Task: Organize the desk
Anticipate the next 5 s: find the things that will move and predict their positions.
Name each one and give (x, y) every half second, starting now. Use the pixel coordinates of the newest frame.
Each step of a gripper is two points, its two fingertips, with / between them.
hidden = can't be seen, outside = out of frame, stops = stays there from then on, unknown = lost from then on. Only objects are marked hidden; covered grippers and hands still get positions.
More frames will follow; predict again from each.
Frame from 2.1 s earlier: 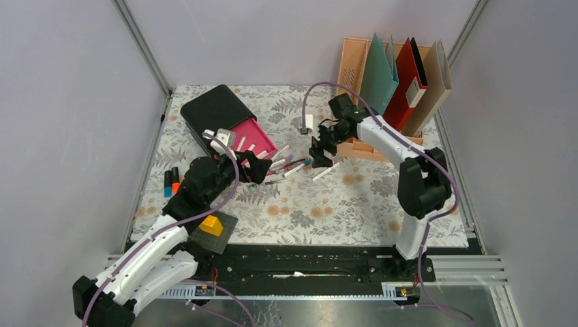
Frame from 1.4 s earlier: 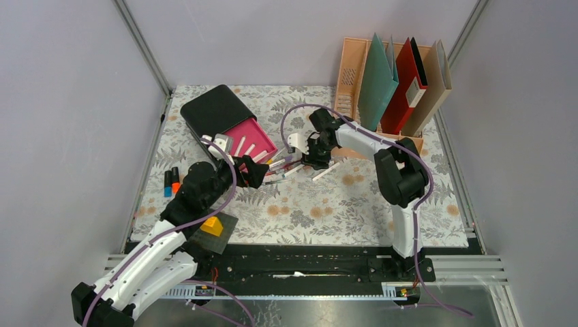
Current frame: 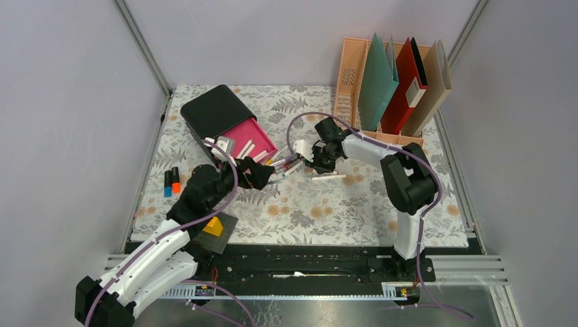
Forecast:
white marker with brown cap: (322, 173) (314, 164) (313, 165) (312, 165) (312, 167) (312, 168) (312, 168) hidden hidden hidden hidden
robot's left gripper: (254, 161)/(274, 167) (276, 167)/(288, 171) (289, 166)/(298, 168) (300, 158)/(309, 159) (307, 153)/(311, 154) (310, 154)/(311, 154) (310, 154)/(311, 154) (309, 154)/(310, 155) (294, 142)/(296, 142) (261, 127)/(264, 128) (243, 127)/(245, 127)
robot's right gripper: (319, 172)/(319, 170) (310, 163)/(310, 161) (310, 164)/(311, 162) (310, 164)/(310, 162) (309, 165)/(309, 164) (310, 166)/(310, 164) (310, 166)/(310, 165) (310, 171)/(310, 162) (312, 177)/(312, 163) stops

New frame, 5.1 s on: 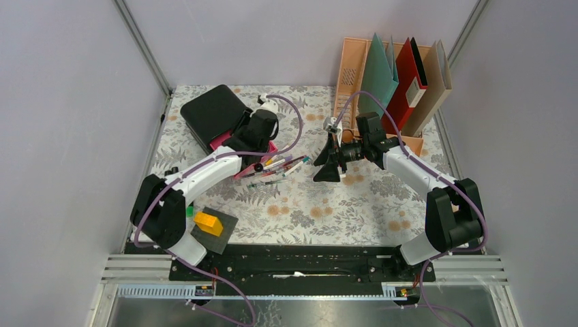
plain white marker: (328, 177) (328, 177) (328, 177) (328, 177) (328, 177) (328, 177) (324, 180) (318, 175) (312, 171) stops
robot's left gripper: (235, 125)/(242, 128) (229, 119)/(252, 128) (244, 132)/(270, 138) (255, 156)/(277, 163) (256, 157)/(278, 163) (261, 160)/(281, 166) (273, 164)/(288, 168) (282, 165)/(294, 167) (289, 161)/(298, 162) (299, 166)/(307, 166) (306, 165)/(309, 165)
robot's right gripper: (313, 179)/(314, 164) (314, 181)/(315, 165) (325, 181)/(328, 162) (332, 191)/(334, 173) (334, 188)/(336, 174) (334, 178)/(334, 178) (331, 180)/(331, 180) (323, 178)/(323, 178) (316, 173)/(316, 173) stops

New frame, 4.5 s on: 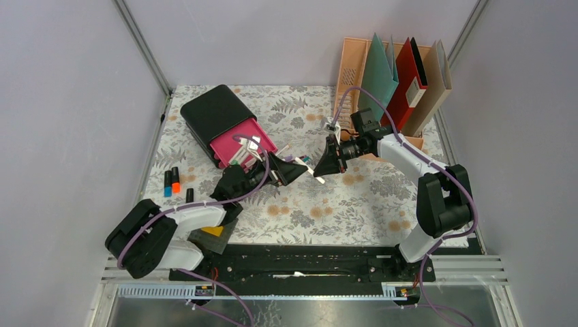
plain white marker: (310, 171) (311, 170) (312, 170) (311, 171) hidden hidden hidden (238, 141) hidden hidden hidden
robot's left gripper: (299, 166)/(307, 166) (307, 164)/(309, 164) (310, 164)/(311, 164) (309, 165)/(310, 165) (291, 156)/(293, 156) (256, 137)/(259, 137) (243, 131)/(246, 132) (239, 133)/(244, 135) (233, 124)/(252, 132) (253, 131)/(280, 139) (283, 147)/(304, 158)

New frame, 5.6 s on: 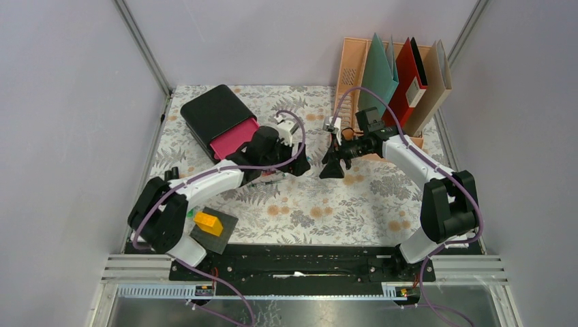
white marker with teal cap: hidden (296, 168) (296, 168) (298, 167) (299, 168) (301, 170) (305, 164) (307, 160) (308, 157) stops
robot's left gripper: (293, 159)/(310, 167) (297, 160)/(307, 165) (295, 164)/(302, 167) (295, 166)/(300, 169) (300, 171)/(300, 171) (302, 171)/(302, 171) (306, 169)/(306, 169) (307, 160)/(307, 160) (309, 159)/(309, 159) stops
robot's right gripper: (320, 176)/(322, 162) (322, 173)/(325, 159) (323, 172)/(327, 158) (323, 172)/(327, 158) (323, 172)/(327, 159) (322, 172)/(326, 159) (320, 173)/(321, 160) (317, 171)/(318, 160) (314, 167)/(315, 159) (305, 173)/(306, 169) (305, 172)/(305, 172)

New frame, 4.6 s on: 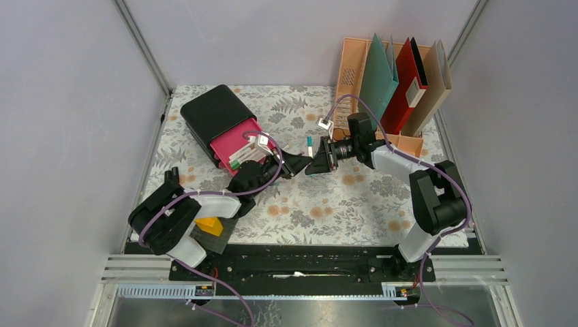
white marker with teal cap: (310, 155) (310, 155) (309, 155) (276, 138) hidden (247, 156) (247, 156) (247, 156) hidden hidden hidden
robot's left gripper: (312, 157)/(312, 157) (310, 157)/(314, 157) (278, 149)/(292, 156) (246, 151)/(267, 154) (205, 153)/(230, 151) (188, 161)/(214, 156) (184, 163)/(209, 157) (195, 162)/(220, 159) (225, 157)/(249, 160) (258, 159)/(278, 164) (284, 142)/(304, 148)
robot's right gripper: (305, 173)/(305, 171) (305, 173)/(305, 172) (308, 173)/(308, 172) (282, 152)/(283, 151) (261, 133)/(261, 131) (250, 132)/(249, 130) (250, 131)/(249, 120) (251, 140)/(251, 126) (265, 147)/(268, 129) (310, 160)/(315, 143) (332, 158)/(338, 144)

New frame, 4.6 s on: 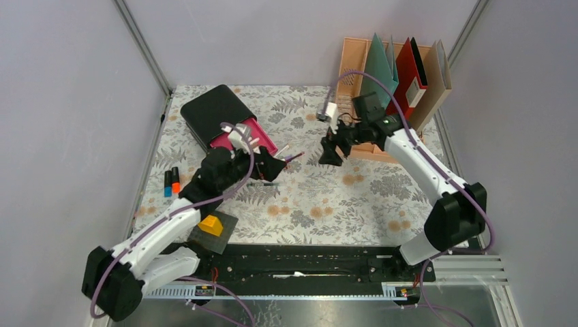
white marker with yellow cap: (276, 155) (276, 155) (276, 155) (276, 155) (276, 155) (277, 155) (284, 155) (294, 146) (318, 149) (330, 160) (326, 179)
robot's left gripper: (266, 156)/(286, 162) (290, 136)/(309, 143) (294, 137)/(305, 144) (282, 140)/(290, 144) (282, 144)/(288, 148) (283, 147)/(287, 149) (288, 148)/(288, 148) (303, 135)/(303, 135) (304, 131)/(304, 131) (289, 126)/(289, 126) (272, 138)/(282, 142)
robot's right gripper: (319, 162)/(324, 145) (334, 158)/(340, 143) (334, 157)/(340, 143) (334, 158)/(340, 144) (334, 158)/(340, 144) (334, 159)/(339, 144) (334, 159)/(339, 144) (334, 159)/(339, 145) (332, 160)/(337, 145) (332, 161)/(336, 146) (334, 168)/(339, 151)

